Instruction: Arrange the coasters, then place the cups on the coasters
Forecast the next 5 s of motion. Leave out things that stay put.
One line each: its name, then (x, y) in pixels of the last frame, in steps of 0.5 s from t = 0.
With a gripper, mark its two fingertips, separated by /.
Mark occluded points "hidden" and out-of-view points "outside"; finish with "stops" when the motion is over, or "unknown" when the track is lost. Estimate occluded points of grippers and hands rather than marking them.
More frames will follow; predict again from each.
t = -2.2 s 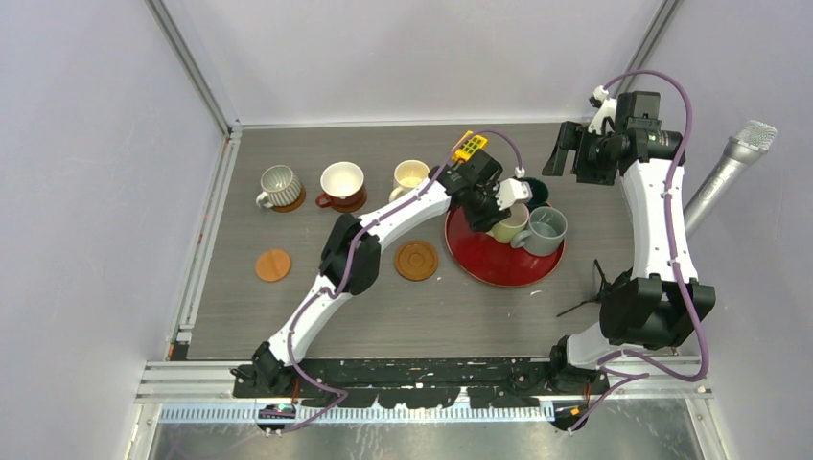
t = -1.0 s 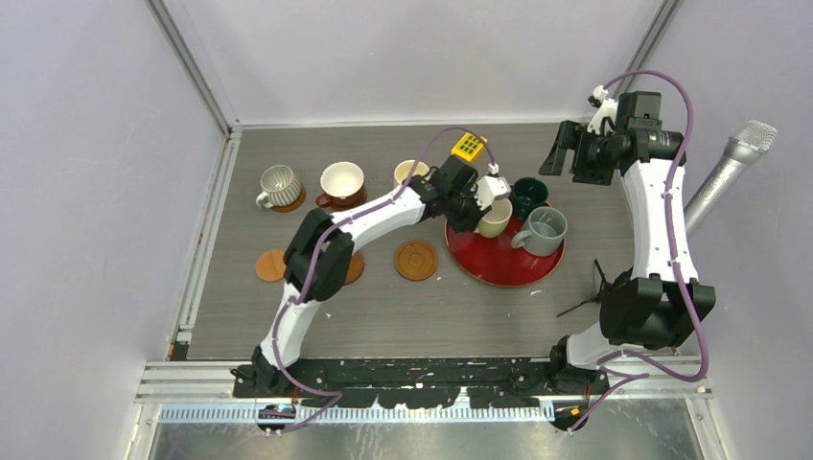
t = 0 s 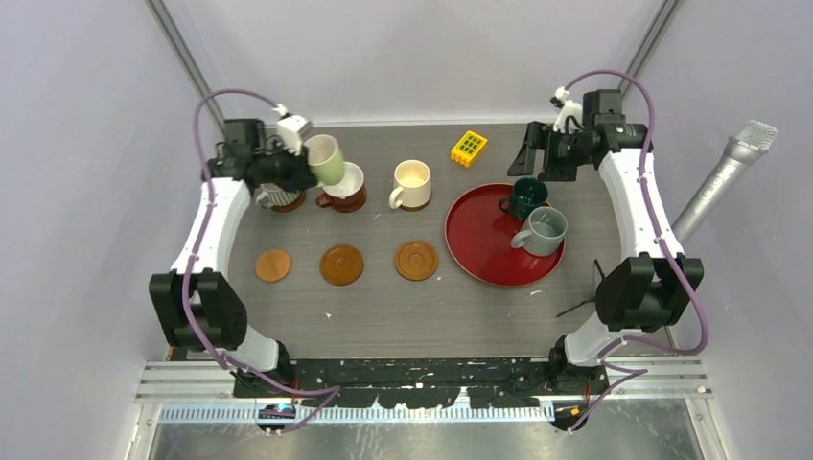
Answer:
light green mug: (324, 160) (268, 207) (261, 239) (263, 245) (263, 249) (264, 253) stops
robot's left gripper: (314, 178)/(318, 181) (255, 228)/(259, 230) (250, 256)/(254, 259) (250, 261)/(254, 263) (251, 266)/(255, 268) (252, 269)/(255, 271) (252, 270)/(258, 275) (253, 270)/(257, 272) (249, 269)/(264, 280) (222, 235)/(250, 254) (273, 198)/(298, 223)
robot's right gripper: (509, 173)/(536, 178) (489, 171)/(516, 173) (486, 173)/(513, 173) (487, 176)/(515, 176) (489, 177)/(516, 177) (489, 179)/(517, 178) (489, 179)/(517, 178) (489, 179)/(517, 178) (489, 179)/(517, 178) (489, 179)/(516, 178) (499, 179)/(528, 177)

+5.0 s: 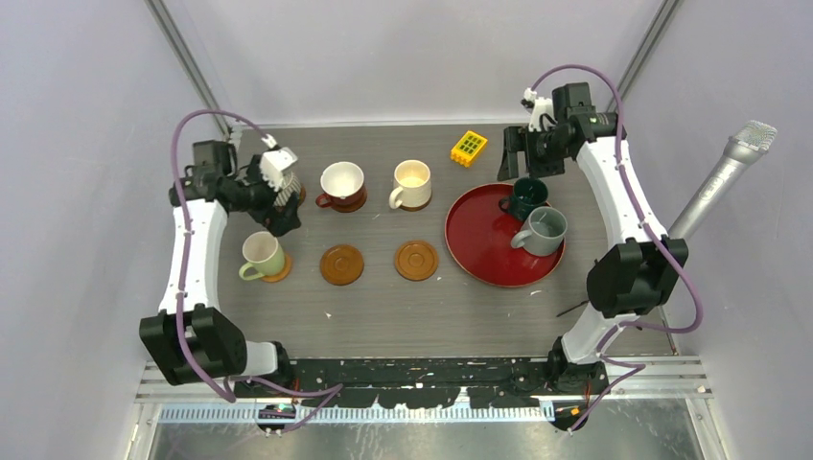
dark teal mug: (527, 198) (527, 198) (527, 198) (520, 201) (503, 212) (484, 225) (482, 228) (483, 229) (486, 229) (489, 228) (480, 213)
robot's left gripper: (277, 198)/(301, 223) (306, 195)/(327, 224) (310, 195)/(331, 224) (317, 193)/(338, 223) (333, 195)/(351, 226) (366, 204)/(382, 235) (425, 224)/(437, 255) (453, 218)/(463, 243) (465, 230)/(470, 241) (468, 232)/(470, 237) (466, 221)/(469, 225)
robot's right gripper: (501, 178)/(530, 176) (533, 171)/(562, 175) (527, 179)/(553, 183) (521, 198)/(543, 201) (507, 214)/(526, 213) (486, 233)/(504, 227) (489, 202)/(510, 198) (515, 176)/(540, 176) (522, 176)/(547, 178) stops

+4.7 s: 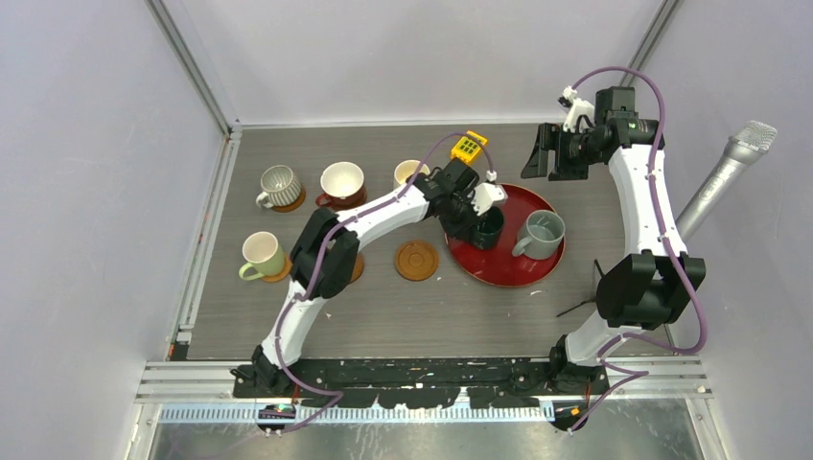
dark teal mug: (486, 227) (475, 203) (394, 216) (344, 238) (339, 251) (338, 253) stops
robot's left gripper: (465, 234)/(467, 238) (452, 213)/(455, 217) (361, 225)/(365, 228) (324, 257)/(328, 260) (321, 269)/(325, 272) (321, 269)/(326, 272) (322, 271)/(326, 274) (320, 270)/(329, 275) (319, 272)/(330, 281) (318, 273)/(331, 285) (319, 230)/(337, 246)

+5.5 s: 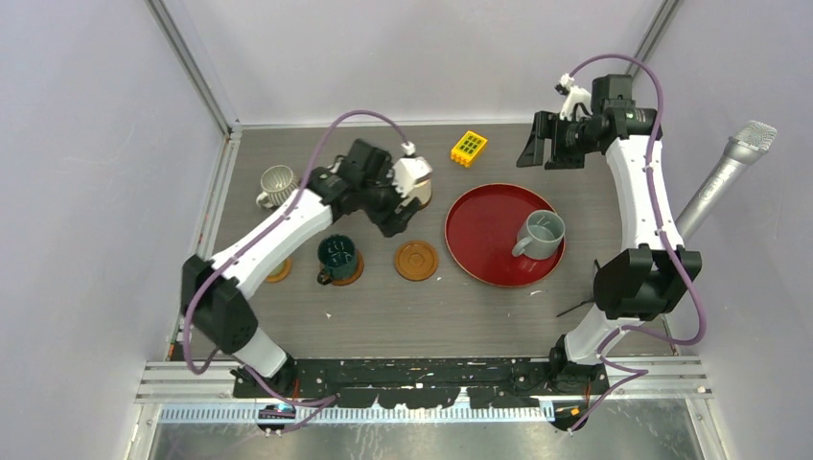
plain grey mug: (541, 235) (541, 235) (541, 235) (542, 233) (524, 231) (509, 234) (507, 234) (508, 232) (506, 222) (488, 202) (446, 195)
robot's left gripper: (389, 206)/(406, 229) (484, 225)/(500, 255) (508, 239)/(522, 263) (512, 239)/(515, 245) (493, 237)/(497, 243) (479, 240)/(484, 248) (482, 235)/(492, 249) (482, 238)/(488, 245) (485, 232)/(489, 237) (472, 204)/(477, 209) (428, 206)/(434, 210)
robot's right gripper: (519, 163)/(545, 165) (536, 147)/(566, 152) (538, 152)/(569, 157) (539, 155)/(570, 159) (539, 155)/(570, 159) (538, 155)/(568, 159) (537, 155)/(568, 160) (537, 156)/(568, 161) (538, 157)/(569, 161) (540, 156)/(571, 161) (534, 168)/(563, 176)

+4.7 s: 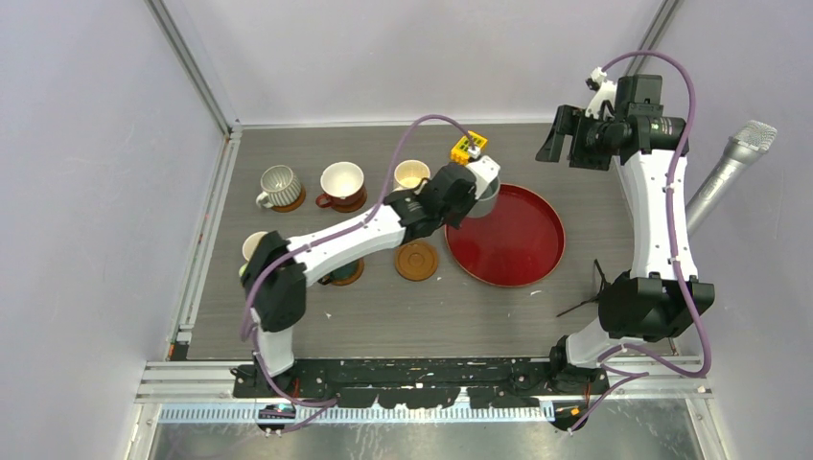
plain grey mug: (479, 194) (430, 196) (403, 242) (416, 246) (417, 249) (417, 252) stops
robot's left gripper: (457, 202)/(463, 207) (412, 215)/(419, 219) (386, 254)/(393, 257) (399, 257)/(405, 260) (400, 261)/(406, 264) (400, 263)/(406, 267) (400, 265)/(407, 268) (402, 267)/(409, 271) (403, 271)/(409, 274) (401, 273)/(414, 281) (395, 267)/(421, 285)
robot's right gripper: (539, 157)/(570, 163) (531, 173)/(560, 181) (527, 180)/(555, 188) stops

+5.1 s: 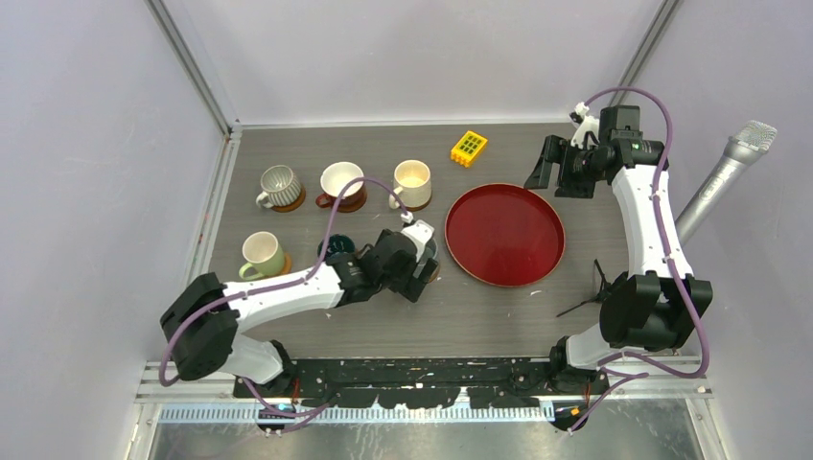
robot's left gripper: (392, 263)/(421, 283) (368, 218)/(405, 235) (299, 179)/(339, 187) (266, 190)/(306, 191) (261, 191)/(302, 192) (259, 194)/(299, 194) (256, 190)/(296, 189) (270, 176)/(306, 179) (296, 189)/(328, 195) (306, 195)/(335, 199) (312, 196)/(334, 200)
robot's right gripper: (527, 186)/(555, 193) (522, 187)/(550, 192) (495, 227)/(522, 222) (485, 220)/(510, 213) (480, 201)/(505, 195) (478, 190)/(504, 184) (478, 187)/(504, 181) (478, 159)/(505, 151) (479, 174)/(505, 166) stops

